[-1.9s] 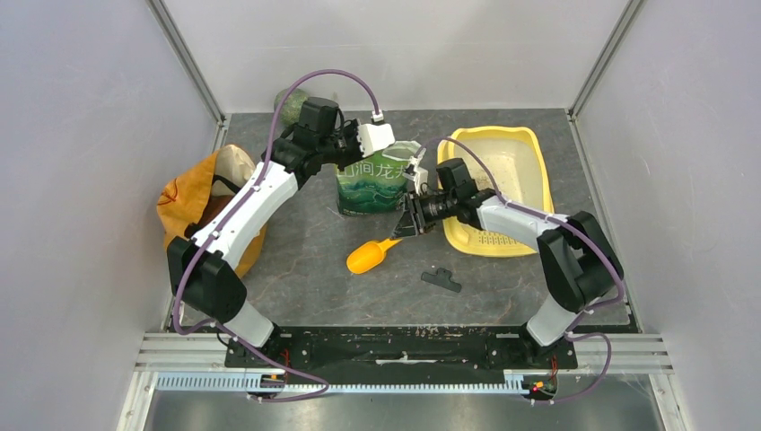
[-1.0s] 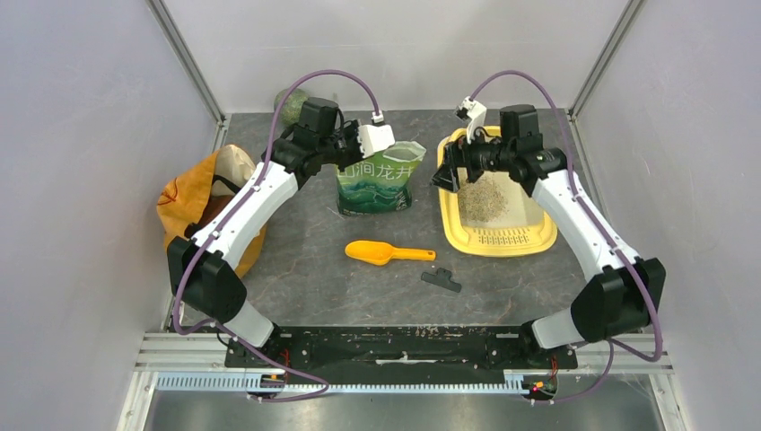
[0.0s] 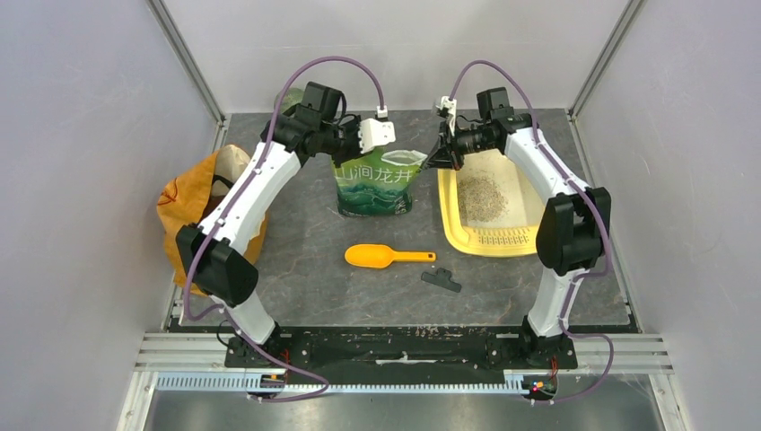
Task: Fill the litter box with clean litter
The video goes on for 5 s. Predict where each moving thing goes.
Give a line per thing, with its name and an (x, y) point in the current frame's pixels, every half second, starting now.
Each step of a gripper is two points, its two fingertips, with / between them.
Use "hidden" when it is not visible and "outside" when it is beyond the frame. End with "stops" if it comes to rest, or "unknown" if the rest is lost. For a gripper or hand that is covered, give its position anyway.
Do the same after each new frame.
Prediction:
robot's left gripper: (363, 152)/(363, 152) (361, 159)/(361, 159) (360, 160)/(360, 160) (360, 160)/(360, 160) (358, 157)/(358, 157) (343, 146)/(349, 158) (345, 145)/(351, 170) (367, 158)/(368, 180) (362, 168)/(362, 170) stops
robot's right gripper: (424, 165)/(424, 165) (430, 178)/(430, 159) (404, 171)/(409, 150) (410, 194)/(409, 167) (397, 173)/(397, 173) (403, 173)/(403, 173) (403, 174)/(403, 174) (403, 173)/(403, 172) (408, 162)/(409, 161) (423, 160)/(425, 153) (410, 173)/(409, 153)

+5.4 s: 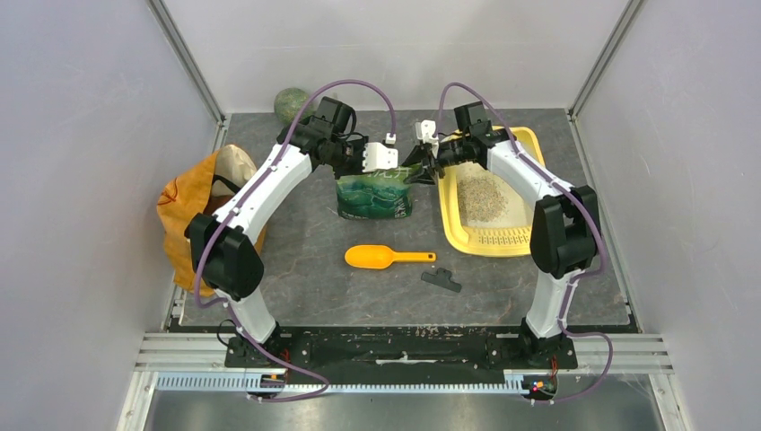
robot's left gripper: (361, 169)/(361, 169) (360, 164)/(360, 173) (357, 169)/(357, 169) (356, 155)/(357, 182) (357, 143)/(361, 174) (401, 164)/(402, 191) (415, 273)/(412, 289) (440, 265)/(435, 289) (442, 271)/(437, 294) (452, 263)/(446, 288) (452, 262)/(447, 288)
robot's right gripper: (405, 181)/(403, 166) (407, 170)/(407, 170) (407, 173)/(407, 169) (407, 178)/(405, 157) (407, 178)/(407, 153) (449, 130)/(462, 109) (505, 144)/(532, 135) (506, 162)/(532, 158) (508, 168)/(532, 165) stops

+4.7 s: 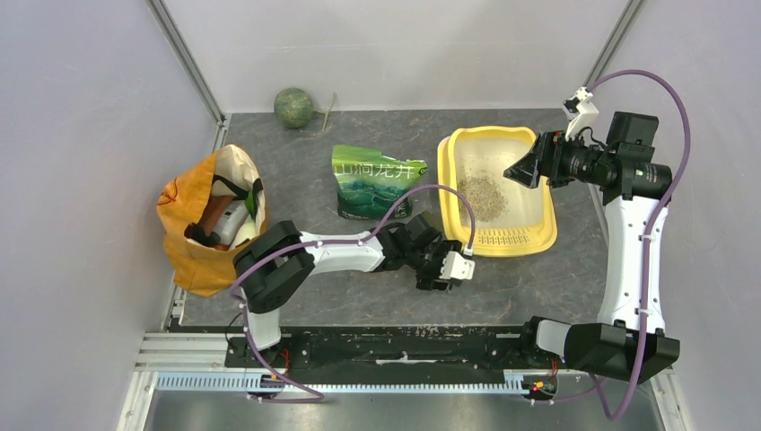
black bag clip: (441, 280) (441, 280) (441, 280) (441, 280) (441, 282) (441, 283) (441, 284) (441, 285) (442, 279) (443, 264) (448, 248)
robot's left gripper: (452, 263)/(446, 289) (453, 261)/(448, 288) (452, 260)/(447, 284) (449, 266)/(446, 281) (447, 276)/(446, 281) (448, 279)/(446, 290) (442, 270)/(442, 281) (441, 274)/(441, 285) (443, 280)/(443, 280) (439, 266)/(439, 266) (441, 246)/(441, 246)
robot's right gripper: (507, 172)/(530, 168) (505, 175)/(528, 171) (506, 176)/(528, 171) (506, 176)/(528, 171) (505, 175)/(528, 171) (504, 183)/(525, 179) (503, 185)/(525, 180) (503, 187)/(525, 181) (503, 187)/(525, 181) (502, 219)/(518, 204) (487, 259)/(496, 234)

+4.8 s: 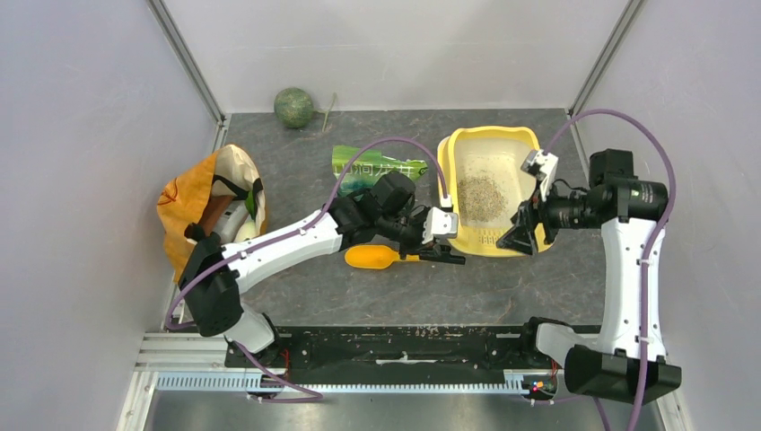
black bag clip: (444, 256) (454, 238) (462, 227) (460, 227) (453, 218) (440, 178) (433, 160) (432, 167) (427, 180) (424, 192) (426, 196)
robot's left gripper: (440, 254)/(440, 254) (448, 234)/(448, 234) (455, 226)/(455, 226) (455, 230)/(455, 230) (450, 212)/(450, 224) (402, 161)/(408, 179) (416, 147)/(419, 160) (421, 155)/(421, 155) (415, 176)/(415, 176) (412, 182)/(412, 182) (413, 184)/(413, 184)
robot's right gripper: (497, 242)/(510, 220) (484, 261)/(492, 239) (472, 253)/(479, 232) (465, 248)/(467, 236) (461, 238)/(461, 235) (441, 186)/(442, 184) (428, 181)/(429, 179) (427, 188)/(431, 177) (438, 196)/(442, 173) (432, 202)/(433, 182) (431, 194)/(432, 182)

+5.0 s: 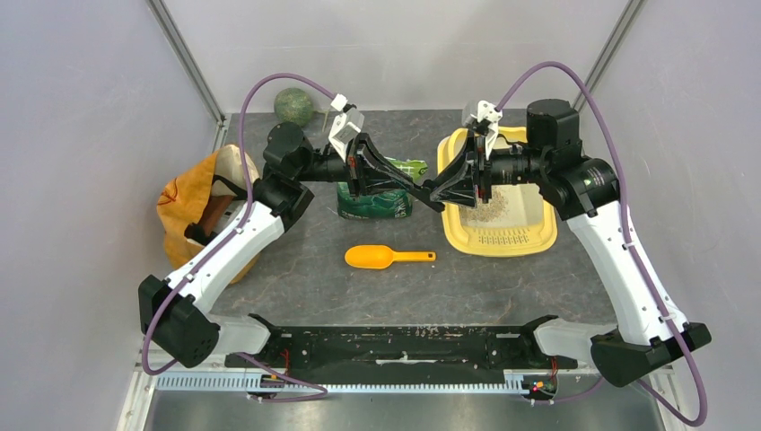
black bag clip: (426, 196) (425, 196) (424, 196) (427, 186) (419, 202) (421, 205) (422, 205) (424, 207) (424, 195) (426, 166) (423, 160)
robot's left gripper: (413, 184)/(413, 184) (413, 185)/(413, 185) (410, 173)/(410, 190) (351, 142)/(360, 160) (399, 188)/(400, 218) (410, 208)/(410, 208) (413, 206)/(413, 206) (414, 207)/(414, 207) (364, 172)/(370, 196) (353, 154)/(361, 177) (359, 144)/(363, 167)
robot's right gripper: (431, 194)/(432, 182) (429, 195)/(431, 182) (430, 194)/(431, 187) (433, 184)/(434, 176) (425, 201)/(425, 193) (424, 205)/(423, 197) (425, 210)/(425, 194) (425, 206)/(425, 192) (427, 196)/(427, 196) (430, 162)/(430, 162) (425, 156)/(425, 156)

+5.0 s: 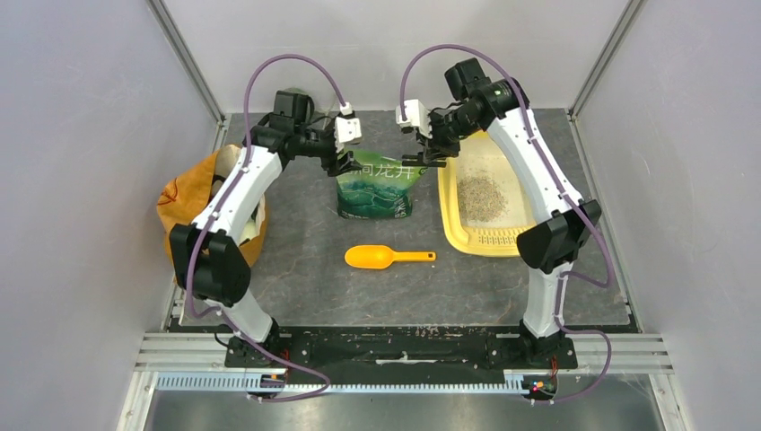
black bag clip: (423, 160) (419, 163) (422, 164) (423, 166) (419, 169) (411, 168) stops
robot's left gripper: (359, 145)/(363, 167) (362, 161)/(362, 169) stops
robot's right gripper: (425, 156)/(425, 156) (419, 159)/(419, 159) (422, 160)/(422, 160) (423, 162)/(423, 162) (418, 164)/(418, 164) (412, 163)/(412, 163) (409, 164)/(409, 164) (408, 165)/(408, 165) (407, 165)/(407, 165) (407, 170)/(407, 161) (404, 175)/(405, 149)

